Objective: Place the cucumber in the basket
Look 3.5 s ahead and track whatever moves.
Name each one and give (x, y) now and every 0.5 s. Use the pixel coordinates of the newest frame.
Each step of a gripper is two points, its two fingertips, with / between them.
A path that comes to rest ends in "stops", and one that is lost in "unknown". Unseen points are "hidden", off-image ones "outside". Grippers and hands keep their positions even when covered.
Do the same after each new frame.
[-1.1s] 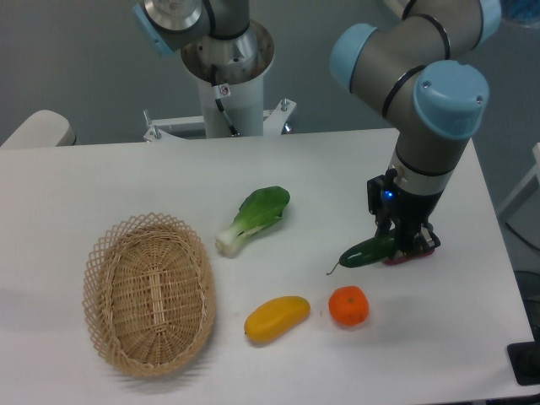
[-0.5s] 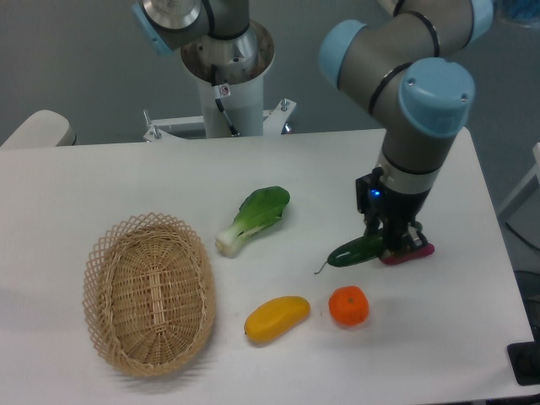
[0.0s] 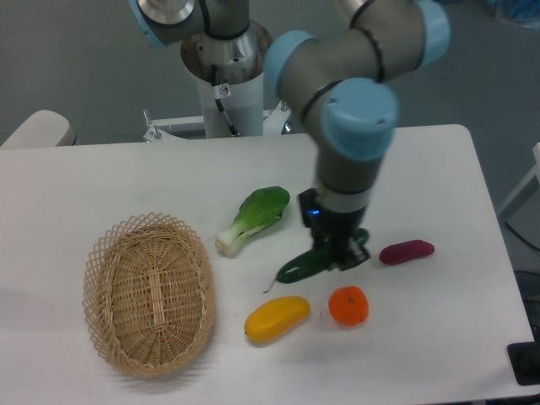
dark green cucumber: (322, 257) (248, 262) (200, 269) (179, 278) (157, 287) (152, 291) stops
gripper: (333, 267)/(321, 253) (257, 262)/(244, 251) (191, 275)/(175, 270) (177, 287)/(159, 284) (166, 291)/(149, 287) (173, 298)/(129, 288) (209, 317)/(157, 305) (320, 291)/(273, 263)

